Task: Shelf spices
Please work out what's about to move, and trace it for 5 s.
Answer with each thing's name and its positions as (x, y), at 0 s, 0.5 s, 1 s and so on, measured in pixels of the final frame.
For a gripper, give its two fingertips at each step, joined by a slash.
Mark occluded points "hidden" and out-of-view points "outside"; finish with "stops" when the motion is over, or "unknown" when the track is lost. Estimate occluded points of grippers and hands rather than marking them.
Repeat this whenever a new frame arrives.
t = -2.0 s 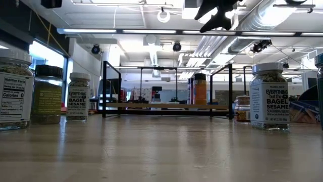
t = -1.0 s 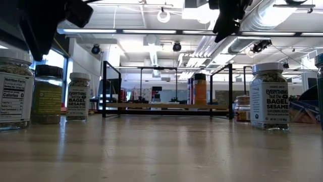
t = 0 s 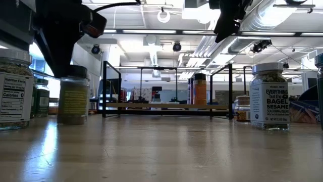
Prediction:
black-lidded spice jar with yellow label: (73, 95) (85, 96) (109, 101) (133, 107) (157, 112) (155, 112) (161, 112) (169, 107) (174, 34) (174, 4) (171, 1)
robot's left gripper: (61, 78)/(64, 77) (71, 77)/(70, 76) (120, 72)/(121, 70) (131, 62)/(134, 60) (141, 51)/(146, 44) (148, 85)/(161, 77) (156, 114)/(173, 110) (155, 115)/(165, 113) (170, 49)/(177, 42) (172, 4)/outside (173, 4)/outside
robot's right gripper: (215, 34)/(216, 42) (218, 35)/(218, 43) (222, 32)/(222, 40) (225, 24)/(223, 35) (197, 32)/(199, 46) (236, 11)/(240, 24) (262, 4)/(260, 16) outside/(254, 10) outside outside outside

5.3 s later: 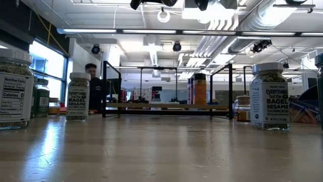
black-lidded spice jar with yellow label: (169, 0) (171, 0) (197, 31) (210, 57) (207, 68) (205, 79) (204, 87) stops
robot's left gripper: (174, 3)/outside (173, 4)/outside (150, 23)/(158, 13) (150, 21)/(159, 9) stops
robot's right gripper: outside outside (203, 15)/(206, 24) (203, 67)/(206, 70) (203, 80)/(208, 82) (198, 78)/(204, 79) (198, 77)/(204, 79) (197, 76)/(205, 78) (200, 62)/(207, 65) (207, 68)/(208, 71) (205, 78)/(206, 79)

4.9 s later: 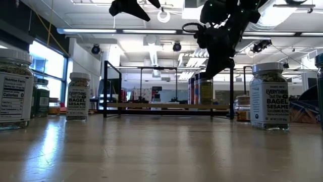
white-lidded bagel seasoning jar: (270, 97) (270, 97) (270, 97) (270, 97) (270, 97) (270, 97) (270, 97) (270, 97) (272, 96) (258, 107) (250, 114)
short glass jar of orange spice: (244, 109) (244, 109) (244, 109) (244, 109) (244, 109) (244, 109) (244, 109) (244, 109) (244, 109) (229, 109) (221, 109)
robot's left gripper: (150, 20)/(160, 8) (150, 20)/(160, 8) (150, 20)/(160, 8) (150, 20)/(160, 8) (154, 18)/(163, 5) (156, 20)/(165, 10) (155, 20)/(164, 10) (154, 24)/(160, 14) (154, 25)/(160, 15) (155, 24)/(160, 13) (155, 23)/(160, 12)
robot's right gripper: (206, 77)/(207, 79) (201, 76)/(202, 78) (201, 70)/(203, 71) (208, 46)/(209, 48) (225, 27)/(225, 30) (258, 17)/(257, 20) outside/(291, 12) (285, 23)/(268, 42) (276, 68)/(255, 76) (280, 76)/(262, 81) outside/(304, 25)

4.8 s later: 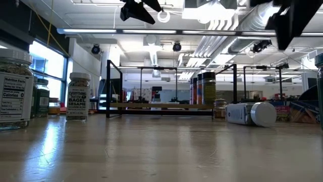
white-lidded bagel seasoning jar: (78, 97) (78, 97) (78, 97) (78, 97) (78, 97) (110, 76) (150, 49) (170, 66) (169, 87) (171, 90) (171, 90)
robot's left gripper: (155, 23)/(160, 12) (151, 26)/(157, 14) (79, 39)/(79, 30) (67, 73)/(59, 68) (84, 85)/(79, 84) (86, 81)/(82, 79) (142, 21)/(145, 10) (170, 62)/(173, 60) (168, 82)/(169, 83) (172, 82)/(173, 83) (172, 81)/(174, 82)
robot's right gripper: (294, 37)/(282, 50) outside (316, 24)/(306, 40) (314, 28)/(303, 41) (313, 26)/(306, 41) (313, 26)/(307, 41) outside/(314, 23) (308, 4)/(307, 21) (302, 9)/(309, 25) stops

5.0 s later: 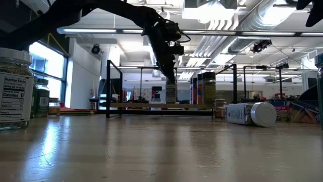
white-lidded bagel seasoning jar: (171, 90) (171, 90) (171, 90) (171, 90) (171, 90) (171, 90) (178, 90) (183, 90) stops
robot's left gripper: (172, 81)/(174, 82) (174, 78)/(175, 79) (174, 78)/(176, 78) (174, 75)/(176, 74) (172, 69)/(174, 68) (161, 85)/(163, 83) (172, 86)/(175, 85) (177, 83)/(180, 82) (177, 67)/(179, 66) (183, 73)/(185, 72) (184, 78)/(185, 77)
robot's right gripper: (301, 11)/(310, 26) (301, 11)/(310, 26) (301, 11)/(310, 26) (301, 11)/(309, 26) (298, 12)/(307, 27) (295, 14)/(304, 28) (296, 14)/(305, 27) (296, 12)/(305, 27) (299, 12)/(308, 27) stops

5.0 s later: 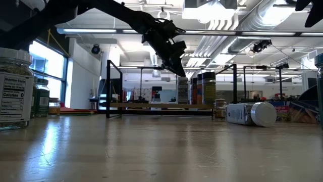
robot's left gripper: (185, 78)/(185, 77) (184, 78)/(184, 78) (185, 77)/(185, 77) (185, 76)/(186, 76) (186, 68)/(186, 69) (186, 47)/(186, 47) (193, 26)/(193, 26) (182, 51)/(186, 49) (179, 69)/(185, 67) (181, 77)/(188, 76) (181, 81)/(188, 81)
robot's right gripper: (299, 12)/(308, 27) (299, 12)/(309, 27) (300, 12)/(309, 27) (300, 11)/(309, 26) (300, 11)/(309, 26) (301, 11)/(309, 26) (311, 3)/(308, 22) (299, 2)/(294, 21) (283, 7)/(286, 23) (280, 8)/(286, 24) (280, 8)/(286, 24)

